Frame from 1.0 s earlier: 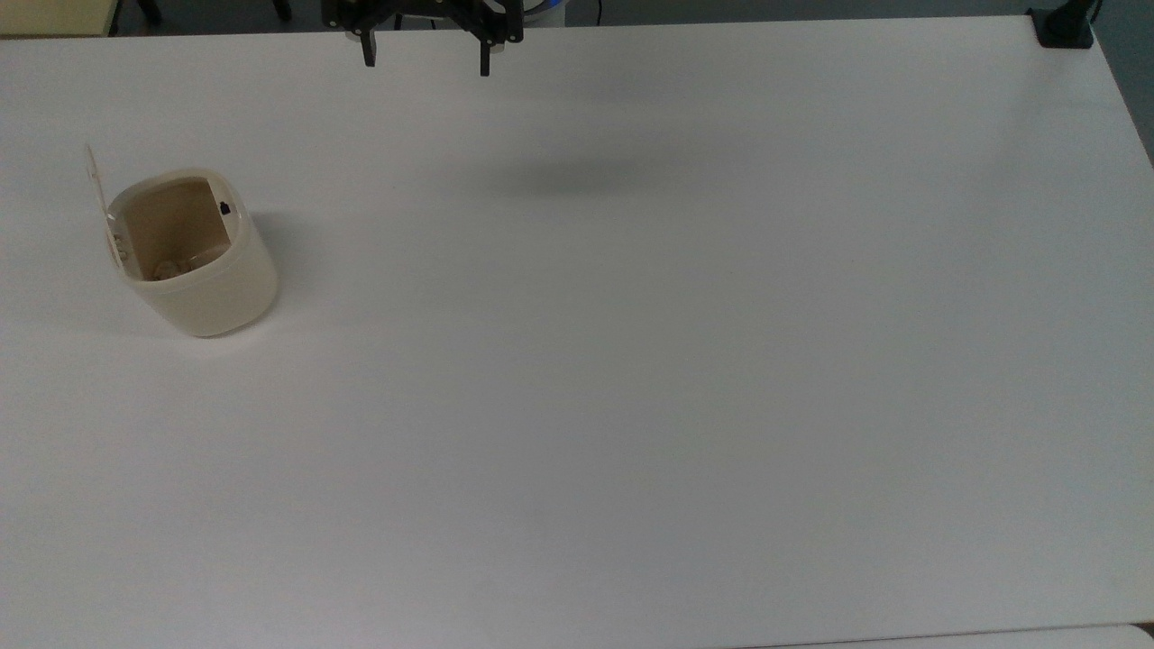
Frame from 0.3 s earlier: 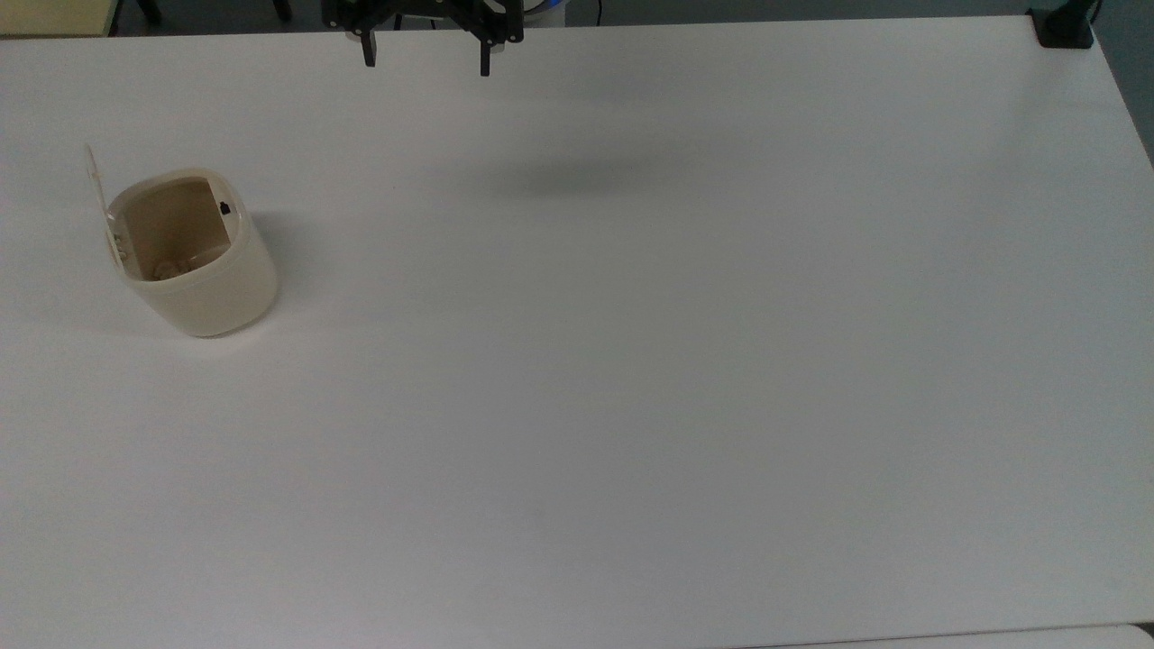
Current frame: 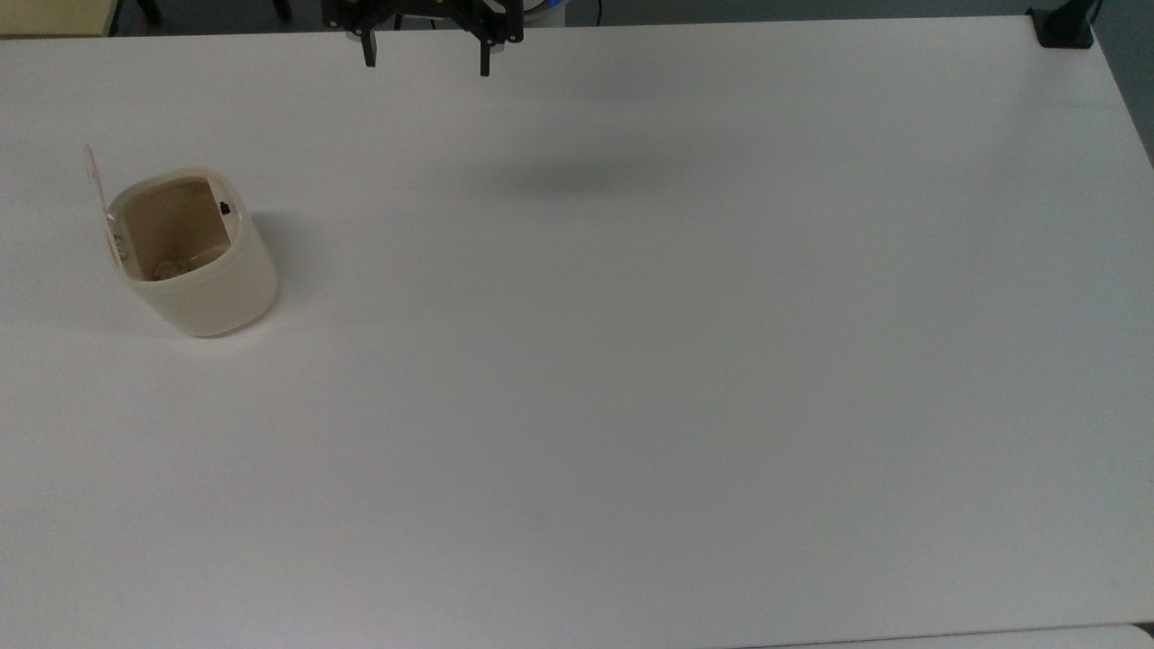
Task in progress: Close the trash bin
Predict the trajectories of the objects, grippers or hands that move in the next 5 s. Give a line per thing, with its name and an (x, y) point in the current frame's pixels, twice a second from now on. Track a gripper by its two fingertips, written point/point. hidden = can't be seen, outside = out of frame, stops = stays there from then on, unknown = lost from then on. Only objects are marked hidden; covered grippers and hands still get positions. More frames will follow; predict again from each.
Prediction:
cream trash bin lid: (106, 209) (106, 209) (106, 209) (106, 209) (108, 211) (116, 217) (142, 221) (164, 225) stops
gripper: (376, 58)/(480, 65) (419, 71)/(446, 73) (319, 77)/(320, 77) (101, 122)/(101, 123) (48, 189)/(49, 189) (72, 196)/(73, 196) (145, 187)/(146, 187) (179, 207)/(180, 207) (203, 222)/(204, 223) (202, 218)/(203, 218) (332, 130)/(333, 130)

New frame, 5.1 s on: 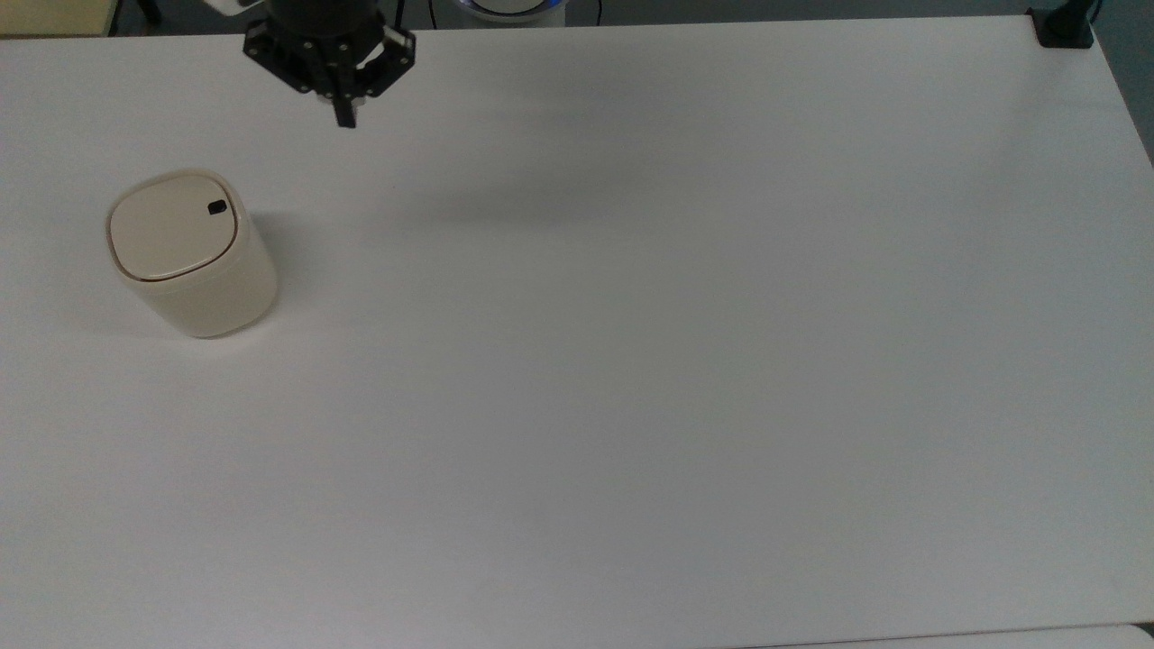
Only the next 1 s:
gripper: (351, 117)/(352, 117) (424, 71)/(458, 70) (381, 60)/(484, 62)

